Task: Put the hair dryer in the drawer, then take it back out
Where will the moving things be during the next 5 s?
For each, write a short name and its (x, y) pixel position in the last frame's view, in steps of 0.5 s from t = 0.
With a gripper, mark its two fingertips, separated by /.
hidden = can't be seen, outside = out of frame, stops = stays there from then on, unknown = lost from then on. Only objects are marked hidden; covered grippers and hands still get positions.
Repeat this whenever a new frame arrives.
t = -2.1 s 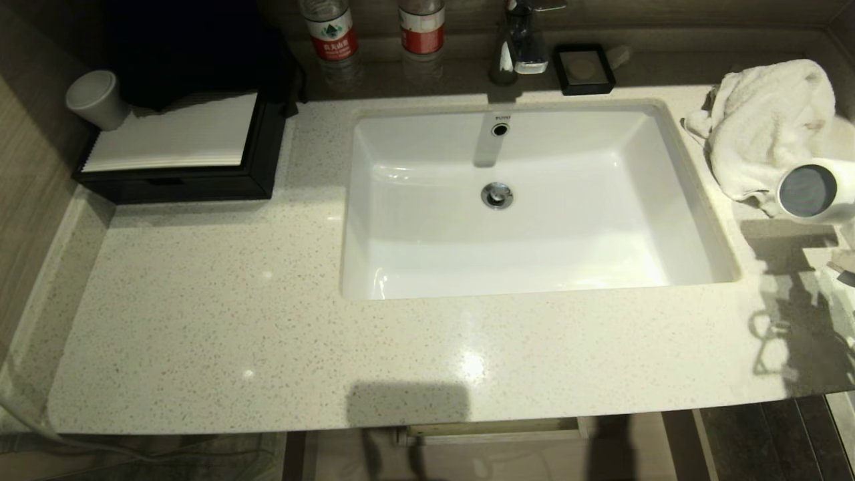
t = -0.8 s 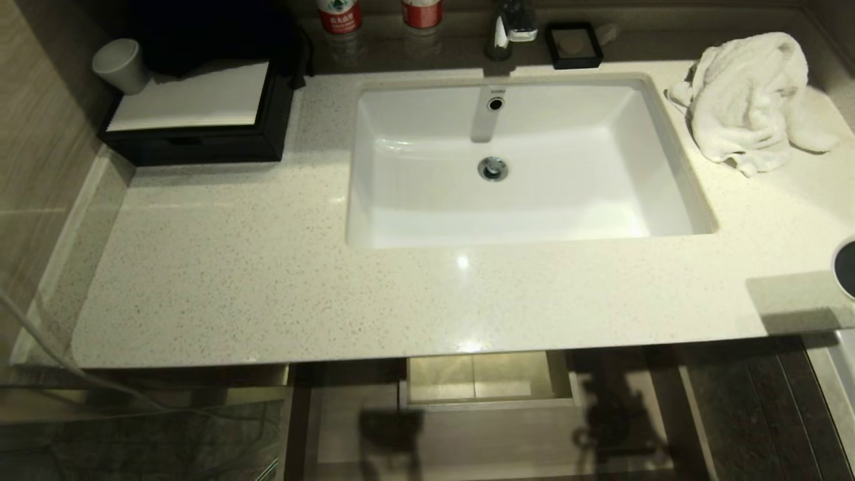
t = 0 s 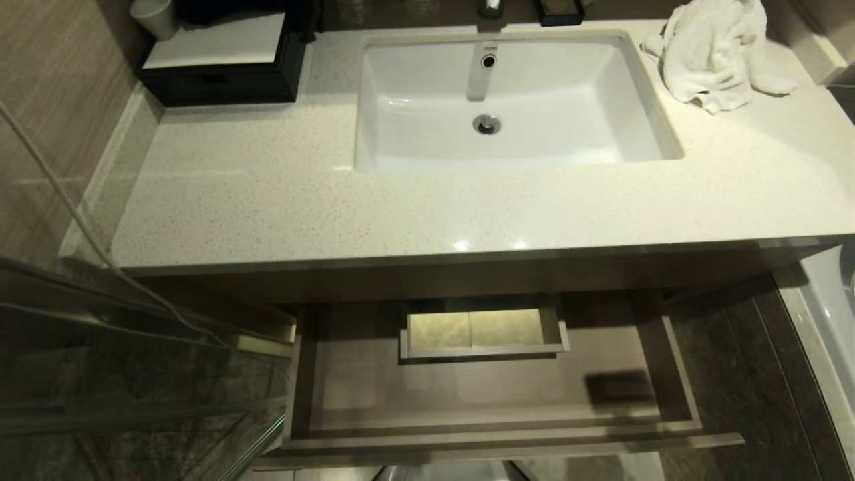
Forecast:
white hair dryer: hidden hidden hidden hidden (854, 304) (854, 313) (853, 318) (852, 324) (849, 330) (845, 334) (840, 334)
wooden drawer: (489, 373) (486, 345) (484, 314) (481, 286) (480, 272) (480, 271) (480, 268) (481, 264) (484, 259) (486, 255) (466, 271)

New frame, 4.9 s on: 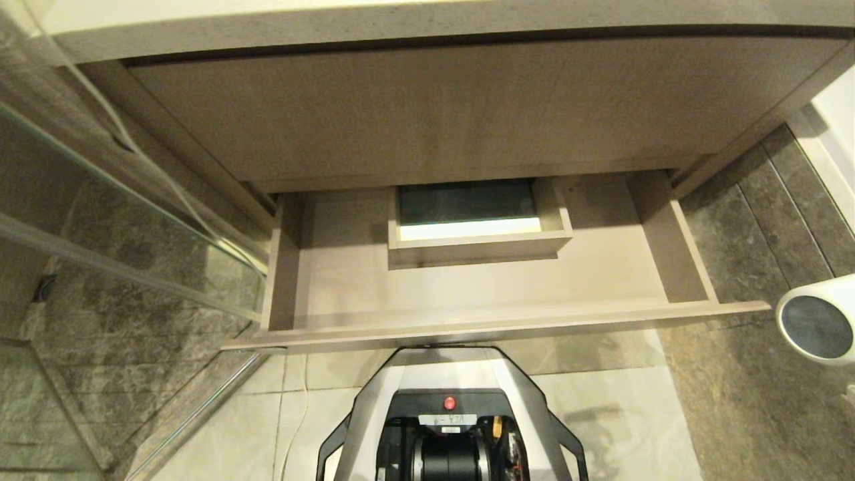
wooden drawer: (484, 262) (421, 295) (422, 305) (383, 310) (345, 325) (355, 320) (389, 310) (432, 305) (469, 301) stops

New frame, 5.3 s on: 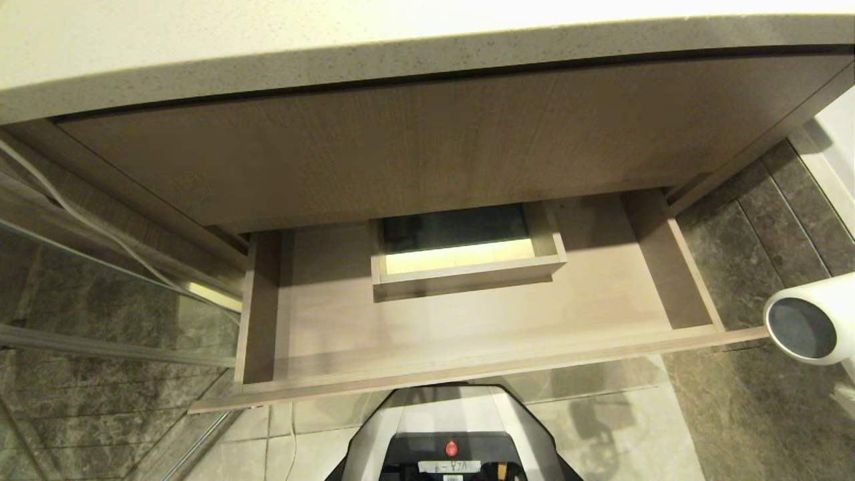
white hair dryer: (832, 341) (831, 342) (831, 343) (830, 344) (831, 343) (831, 343) (830, 344) (829, 346) (823, 351) (796, 339) (767, 323)
wooden drawer: (469, 301) (469, 301) (469, 301) (469, 301) (469, 301) (470, 301) (472, 307) (476, 322) (479, 335) (480, 341) (480, 342)
right gripper: (835, 389)/(854, 371) (832, 390)/(854, 373) (831, 391)/(854, 374) (830, 391)/(854, 374) (831, 389)/(854, 372) (832, 390)/(854, 372) (831, 391)/(854, 373) (829, 392)/(854, 373) (814, 389)/(849, 369) (773, 365)/(819, 343) (739, 342)/(785, 319)

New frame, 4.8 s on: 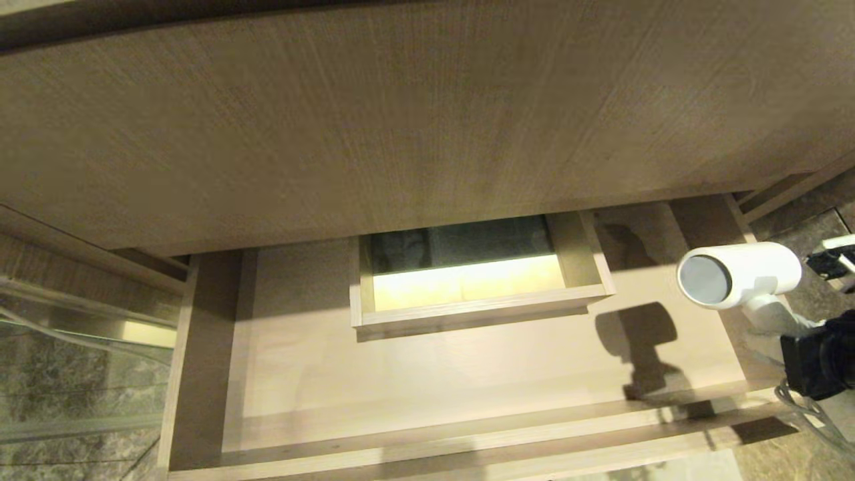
white hair dryer: (774, 322) (756, 324) (739, 327) (721, 327) (693, 299) (668, 287) (664, 285) (662, 286) stops
right gripper: (747, 343)/(794, 319) (727, 341)/(771, 318) (707, 338)/(749, 317) (687, 333)/(726, 314) (667, 295)/(699, 279) (645, 283)/(675, 268) (641, 281)/(671, 267) (639, 282)/(675, 267) (647, 285)/(691, 266) (685, 280)/(728, 260) (729, 290)/(771, 270)

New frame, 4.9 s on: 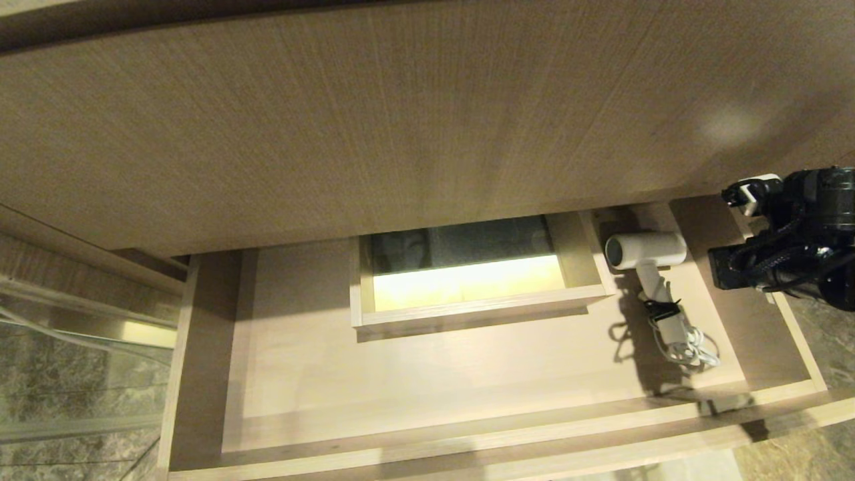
white hair dryer: (657, 290) (657, 290) (657, 290) (657, 290) (657, 290) (655, 287) (638, 247) hidden hidden hidden hidden
wooden drawer: (480, 342) (480, 342) (480, 342) (480, 342) (480, 342) (479, 338) (472, 303) (466, 262) (463, 244) stops
right gripper: (712, 277)/(755, 257) (772, 325)/(812, 305) outside outside (782, 469)/(795, 462) (725, 434)/(738, 428) (698, 352)/(709, 348) (715, 308)/(725, 305) (747, 319)/(756, 317) (775, 344)/(784, 341) (827, 381)/(835, 375)

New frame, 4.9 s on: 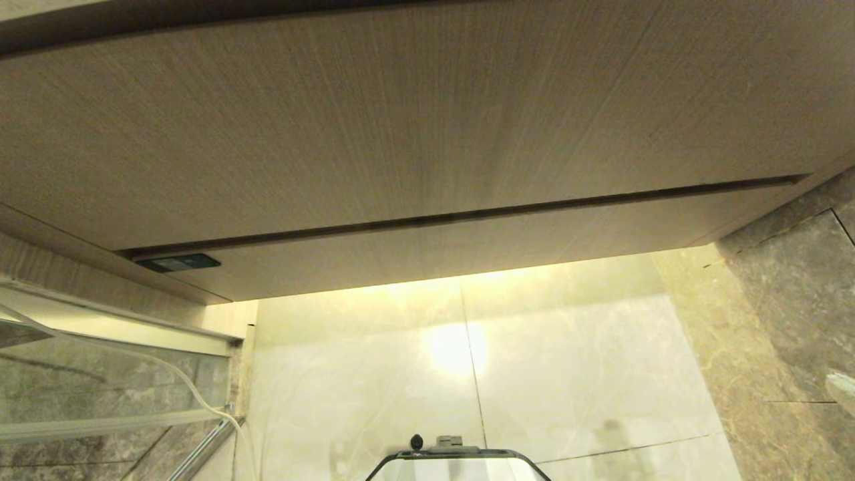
wooden drawer: (462, 240) (462, 240) (462, 240) (462, 236) (461, 229) (461, 222) (460, 215) (459, 208) (467, 203) (497, 204) (521, 207)

